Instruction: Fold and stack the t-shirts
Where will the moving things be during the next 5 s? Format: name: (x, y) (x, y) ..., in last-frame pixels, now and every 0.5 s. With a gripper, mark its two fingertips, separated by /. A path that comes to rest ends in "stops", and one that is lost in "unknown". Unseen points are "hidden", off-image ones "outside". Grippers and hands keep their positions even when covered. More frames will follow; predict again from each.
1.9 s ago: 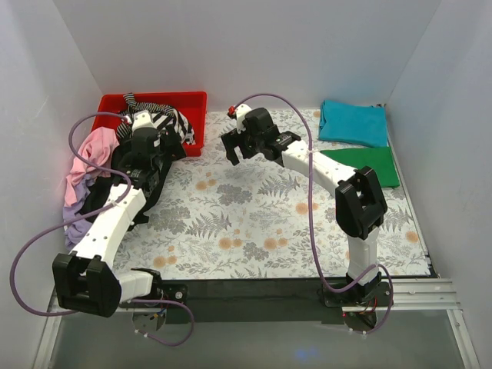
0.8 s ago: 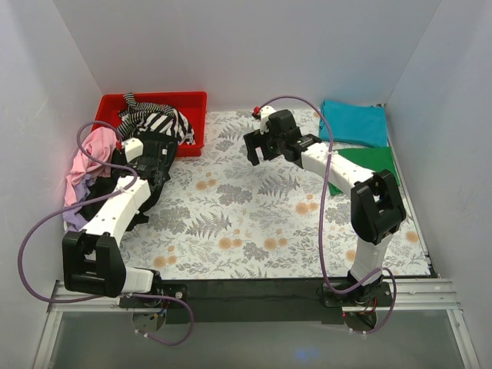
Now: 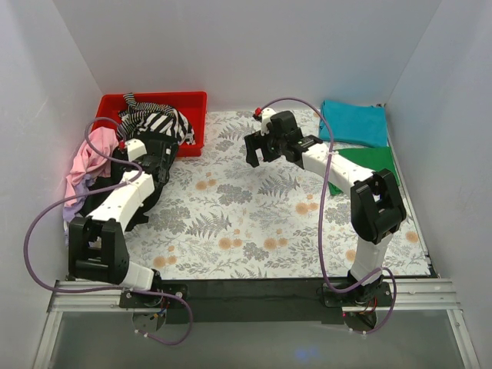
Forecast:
black t-shirt with floral print: (140, 171) (140, 171) (140, 171) (138, 170) (137, 142) (182, 110) (246, 172) (282, 204) (289, 209) stops
robot's left gripper: (133, 190)/(141, 186) (135, 164)/(143, 160) (156, 168)/(178, 161) (163, 155)/(163, 155) (151, 82)/(151, 82) (159, 45)/(159, 45) (263, 132)/(263, 132) (237, 167)/(257, 167) (201, 165)/(223, 160) (202, 170)/(224, 164) (203, 170)/(225, 165)
robot's right gripper: (247, 159)/(267, 150) (247, 161)/(266, 152) (246, 161)/(266, 152) (246, 163)/(265, 155) (245, 167)/(264, 158) (257, 175)/(278, 168) (305, 134)/(335, 135) (315, 150)/(344, 150) (274, 174)/(295, 169) (260, 186)/(278, 181) (275, 186)/(275, 185)

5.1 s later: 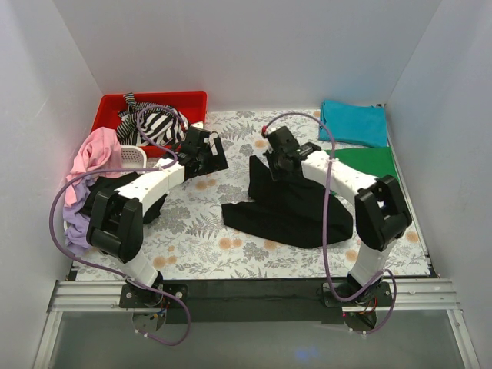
black t-shirt with floral print: (290, 208) (262, 162) (275, 186) stops
robot's left gripper: (203, 170)/(224, 165) (194, 167)/(215, 160) (195, 165)/(215, 157) (198, 166)/(218, 158) (199, 167)/(219, 160) (200, 168)/(220, 161) stops
robot's right gripper: (275, 175)/(276, 175) (279, 71)/(279, 71) (340, 162)/(357, 162) (304, 165)/(322, 162) (291, 180)/(308, 172) (306, 179)/(325, 171) (288, 179)/(303, 170) (264, 187)/(274, 176) (265, 186)/(274, 175) (260, 183)/(268, 172) (261, 188)/(265, 181)

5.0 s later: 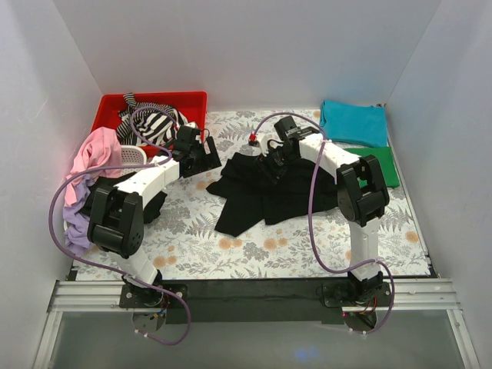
black t-shirt with floral print: (278, 187) (278, 187) (286, 182) (303, 179) (301, 181) (301, 181) (299, 180) (280, 163) (275, 165) (254, 235) (267, 246)
robot's left gripper: (199, 171)/(219, 164) (199, 170)/(219, 164) (204, 167)/(224, 160) (213, 166)/(231, 160) (213, 173)/(231, 167) (216, 183)/(228, 180) (222, 184)/(222, 184) (197, 100)/(197, 100) (146, 103)/(146, 103) (42, 220)/(42, 220) (149, 151)/(149, 151)
robot's right gripper: (261, 188)/(266, 180) (272, 172)/(272, 172) (329, 120)/(329, 120) (378, 110)/(378, 110) (362, 119)/(362, 119) (358, 120)/(358, 120) (357, 120)/(357, 120) (370, 112)/(370, 112) (409, 112)/(409, 112) (453, 139)/(453, 139) (404, 125)/(404, 125)

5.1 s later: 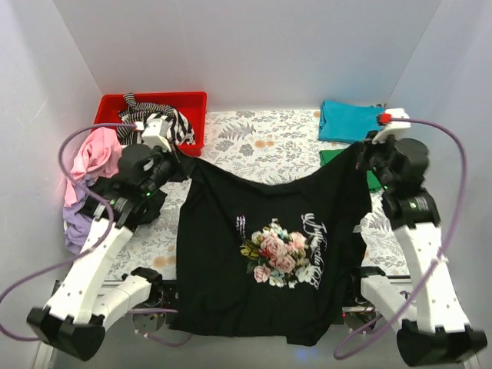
black t-shirt with floral print: (269, 248) (271, 227) (268, 210) (268, 201) stops
robot's left gripper: (196, 157)/(196, 157) (207, 148)/(207, 148) (204, 137)/(204, 137) (187, 138)/(196, 137) (190, 129)/(200, 127) (207, 198)/(219, 195) (192, 184)/(205, 179) (186, 181)/(201, 176) (185, 181)/(200, 175) stops
robot's right gripper: (357, 142)/(357, 142) (335, 131)/(335, 131) (344, 117)/(344, 117) (347, 107)/(362, 108) (328, 113)/(345, 113) (268, 197)/(278, 193) (234, 244)/(243, 239) (215, 237)/(222, 233) (219, 239)/(227, 236) (216, 236)/(218, 235) (205, 257)/(205, 257)

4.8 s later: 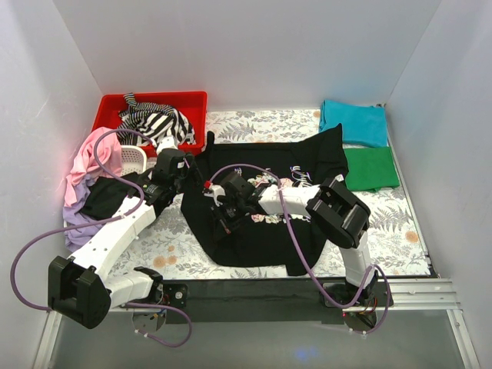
black t-shirt with floral print: (268, 199) (269, 202) (269, 202) (270, 202) (268, 205) (262, 207) (259, 208) (262, 208) (266, 209) stops
robot's left gripper: (185, 181)/(200, 175) (176, 175)/(191, 168) (194, 170)/(209, 166) (229, 200)/(239, 198) (215, 205)/(226, 202) (199, 209)/(211, 206) (194, 210)/(207, 208) (194, 210)/(206, 209) (197, 212)/(209, 211) (198, 212)/(211, 211) (198, 173)/(215, 170)
robot's right gripper: (215, 241)/(215, 241) (195, 279)/(196, 272) (248, 209)/(261, 200) (285, 209)/(300, 205) (299, 215)/(316, 215) (317, 228)/(337, 232) (319, 228)/(341, 234) (326, 245)/(327, 246) (342, 241)/(342, 241) (346, 237)/(363, 249) (334, 191)/(362, 201)

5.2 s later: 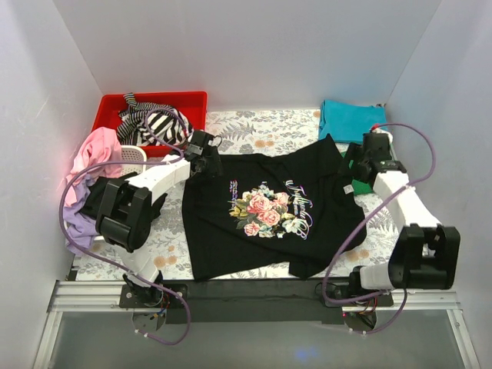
black t-shirt with floral print: (269, 209) (269, 209) (269, 209) (269, 209) (274, 207) (282, 205) stops
robot's left gripper: (203, 179)/(219, 175) (207, 175)/(222, 170) (208, 176)/(223, 172) (206, 178)/(221, 175) (202, 176)/(217, 172) (209, 174)/(224, 170) (190, 169)/(205, 166) (211, 162)/(225, 159) (226, 202)/(237, 198) (206, 205)/(220, 201) (220, 196)/(232, 192)
robot's right gripper: (344, 170)/(366, 178) (335, 147)/(347, 152) (331, 145)/(342, 150) (333, 145)/(333, 145) (361, 135)/(361, 135) (382, 137)/(382, 137) (382, 141)/(384, 142) (326, 127)/(330, 128) (279, 146)/(283, 146) (279, 162)/(282, 163) (278, 168)/(281, 169)

